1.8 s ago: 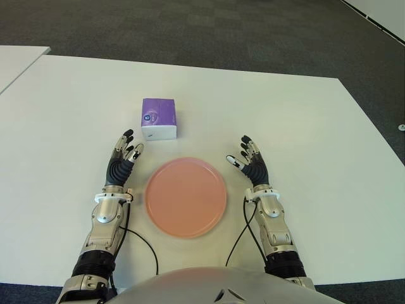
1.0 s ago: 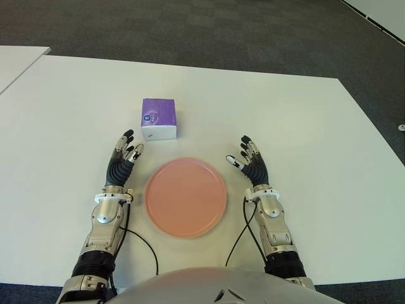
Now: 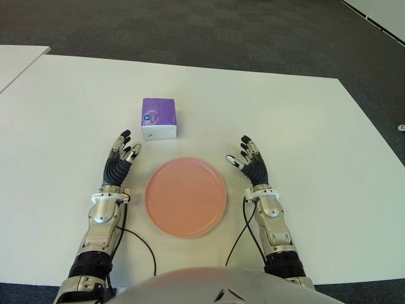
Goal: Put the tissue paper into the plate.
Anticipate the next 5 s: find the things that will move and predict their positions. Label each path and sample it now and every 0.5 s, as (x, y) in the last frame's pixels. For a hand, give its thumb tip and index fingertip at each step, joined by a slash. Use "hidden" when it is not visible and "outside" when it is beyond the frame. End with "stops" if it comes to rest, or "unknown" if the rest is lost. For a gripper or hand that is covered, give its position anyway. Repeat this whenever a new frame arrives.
left robot hand: (139, 145)/(128, 131) (134, 127)/(116, 99) (130, 109)/(104, 66) (140, 105)/(120, 57) (161, 109)/(156, 64) (164, 114)/(163, 72) (168, 119)/(171, 80) (169, 123)/(173, 86) (167, 126)/(171, 91) (164, 129)/(168, 96) (162, 130)/(165, 98)

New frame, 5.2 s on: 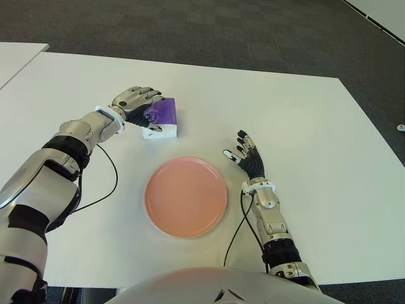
left robot hand: (161, 130)/(164, 99) (160, 132)/(162, 100) (159, 134)/(162, 103) (161, 136)/(163, 105) (165, 137)/(165, 106) (167, 139)/(167, 108) (168, 140)/(168, 109) (166, 142)/(167, 111) (165, 143)/(166, 113) stops

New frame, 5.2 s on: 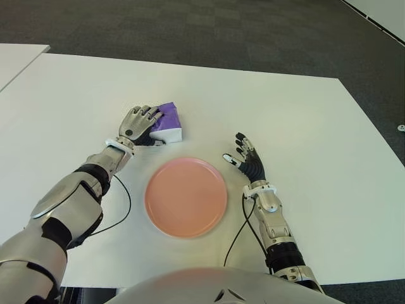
purple tissue pack: (164, 123) (165, 123) (165, 123) (165, 122) (163, 107) (163, 62) (177, 93) (191, 123) (186, 163) (180, 178) (181, 182)
left robot hand: (165, 143)/(163, 114) (167, 140)/(161, 115) (168, 139)/(161, 115) (168, 137)/(159, 113) (167, 123)/(155, 97) (170, 84)/(152, 47) (178, 115)/(168, 76) (187, 146)/(184, 104) (179, 178)/(189, 142) (173, 190)/(187, 158) (174, 195)/(188, 162)

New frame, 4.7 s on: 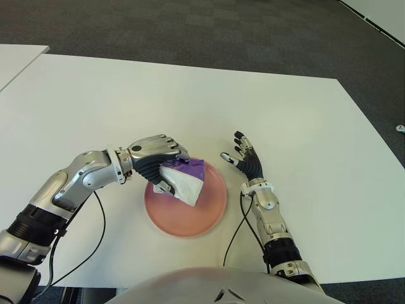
purple tissue pack: (180, 181) (181, 182) (184, 188) (189, 200) (189, 198) (191, 195) (196, 195) (193, 194) stops
left robot hand: (173, 193)/(188, 161) (175, 196)/(188, 162) (177, 202)/(193, 165) (178, 215)/(205, 169) (179, 213)/(205, 167) (180, 209)/(202, 164) (181, 206)/(201, 162) (180, 203)/(200, 158) (175, 184)/(191, 136) (163, 151)/(177, 98) (145, 124)/(140, 84)

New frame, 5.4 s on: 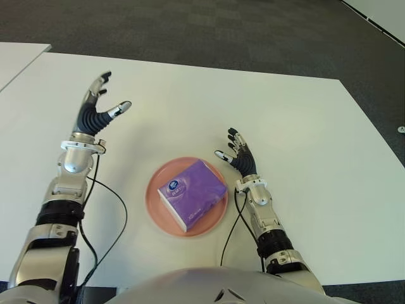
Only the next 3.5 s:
left robot hand: (130, 103)/(110, 73) (142, 125)/(126, 103) (152, 140)/(138, 122) (157, 143)/(145, 125) (158, 145)/(146, 127) (156, 144)/(143, 126) (154, 143)/(139, 126) (153, 143)/(138, 126)
right robot hand: (216, 153)/(230, 130) (216, 153)/(230, 130) (216, 154)/(230, 130) (215, 155)/(229, 131) (216, 156)/(231, 132) (219, 156)/(235, 134) (221, 156)/(239, 135) (221, 156)/(240, 136)

